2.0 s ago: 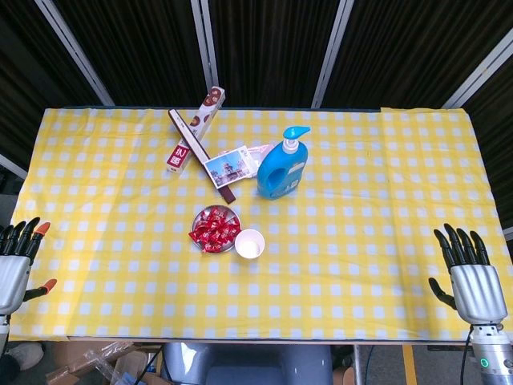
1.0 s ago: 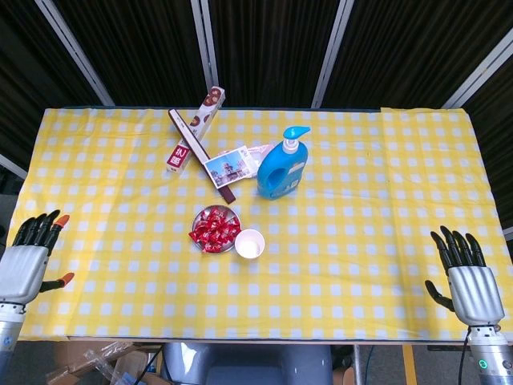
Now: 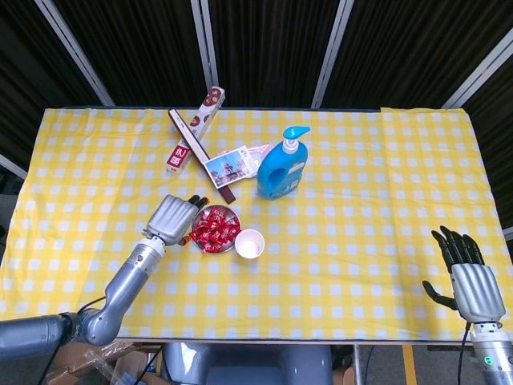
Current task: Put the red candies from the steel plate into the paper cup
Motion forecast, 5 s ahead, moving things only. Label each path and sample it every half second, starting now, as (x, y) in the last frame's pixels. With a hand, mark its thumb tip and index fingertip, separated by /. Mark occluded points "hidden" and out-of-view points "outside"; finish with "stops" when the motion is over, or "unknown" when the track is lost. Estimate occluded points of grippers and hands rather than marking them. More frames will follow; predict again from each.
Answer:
red wrapped candy: (196, 233) (196, 233) hidden hidden hidden (176, 228) hidden (176, 228) stops
red wrapped candy: (214, 225) (214, 225) (215, 225) (216, 225) hidden hidden (217, 220) (231, 220) (247, 234) (251, 249) (249, 251)
left robot hand: (181, 243)/(207, 200) (192, 243)/(216, 206) (200, 242)/(222, 209) (205, 239)/(224, 214) (210, 234)/(224, 217) (209, 229)/(221, 214) (208, 224)/(221, 209) (224, 220)/(237, 202) (243, 235)/(257, 216) (242, 241)/(260, 216) (227, 240)/(248, 209)

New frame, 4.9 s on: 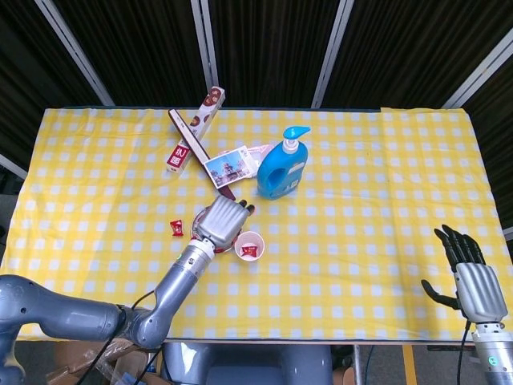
red wrapped candy: hidden (219, 215) (219, 218) hidden (218, 224) (216, 221) (241, 233) (258, 238) (259, 245) (254, 246) (253, 245)
left robot hand: (232, 239)/(253, 209) (204, 246)/(225, 209) (198, 248)/(219, 212) (205, 242)/(222, 218) (207, 234)/(220, 218) (204, 228)/(216, 212) (231, 238)/(244, 218) (248, 242)/(262, 223) (249, 249)/(263, 232) (243, 249)/(261, 224) (222, 241)/(245, 206)

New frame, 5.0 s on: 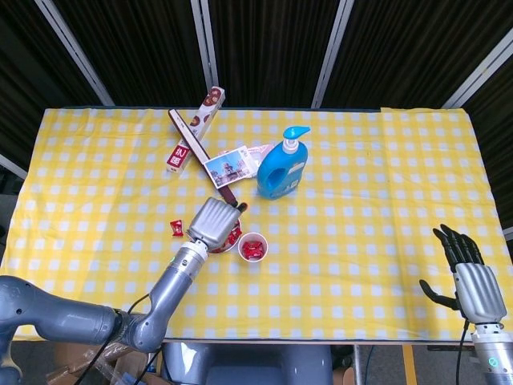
red wrapped candy: (230, 225) (230, 225) (230, 226) (223, 229) (218, 231) (240, 242) (255, 256) (261, 264) stops
left robot hand: (222, 241)/(245, 206) (204, 243)/(229, 205) (211, 246)/(233, 213) (214, 241)/(228, 221) (211, 234)/(226, 216) (233, 244)/(250, 221) (245, 257)/(265, 229) (244, 254)/(264, 223) (220, 249)/(240, 214) (199, 246)/(217, 211) (194, 244)/(211, 215)

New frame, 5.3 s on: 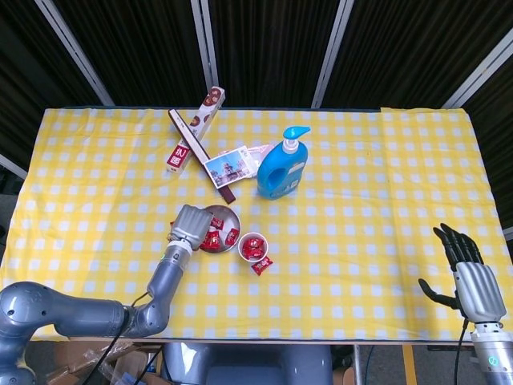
left robot hand: (197, 243)/(212, 218) (204, 236)/(218, 220) (207, 230)/(221, 213) (229, 239)/(246, 218) (246, 254)/(266, 228) (243, 257)/(265, 225) (243, 261)/(268, 230) (253, 269)/(281, 251) (256, 271)/(284, 257) (258, 272)/(285, 260) (257, 270)/(289, 257)

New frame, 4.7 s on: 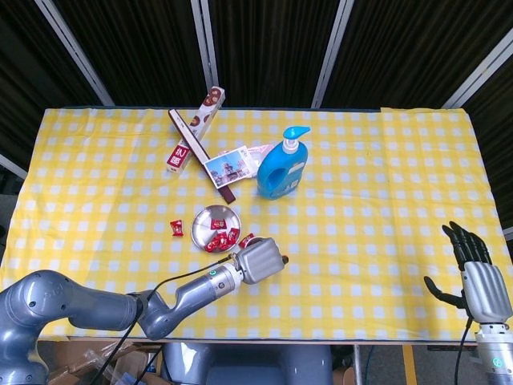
white paper cup: (258, 251) (254, 247) hidden (251, 245) (249, 240) (252, 225) (247, 213) (244, 210) (245, 209) (250, 209) (251, 208)
left robot hand: (260, 271)/(287, 260) (256, 269)/(291, 256) (248, 262)/(286, 239) (242, 257)/(273, 236) (241, 253)/(273, 229) (244, 238)/(274, 213) (239, 226)/(268, 201) (236, 223)/(264, 197) (236, 222)/(264, 197) (237, 222)/(271, 190) (238, 229)/(274, 201)

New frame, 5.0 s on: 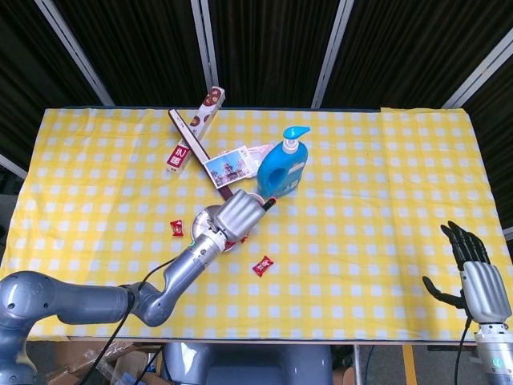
red wrapped candy: (262, 265) (262, 265) (262, 265) (262, 265) (262, 265) (262, 265) (263, 266) (263, 268) (263, 267) (264, 254) (261, 224)
red wrapped candy: (244, 234) (244, 234) (244, 234) (247, 235) (252, 239) hidden hidden hidden hidden hidden (255, 244)
left robot hand: (238, 229)/(274, 201) (218, 253)/(241, 227) (221, 253)/(241, 229) (226, 254)/(246, 230) (230, 259)/(252, 234) (239, 267)/(266, 235) (252, 270)/(278, 240) (259, 272)/(282, 247) (260, 270)/(279, 251) (260, 257)/(277, 239) (254, 227)/(271, 204)

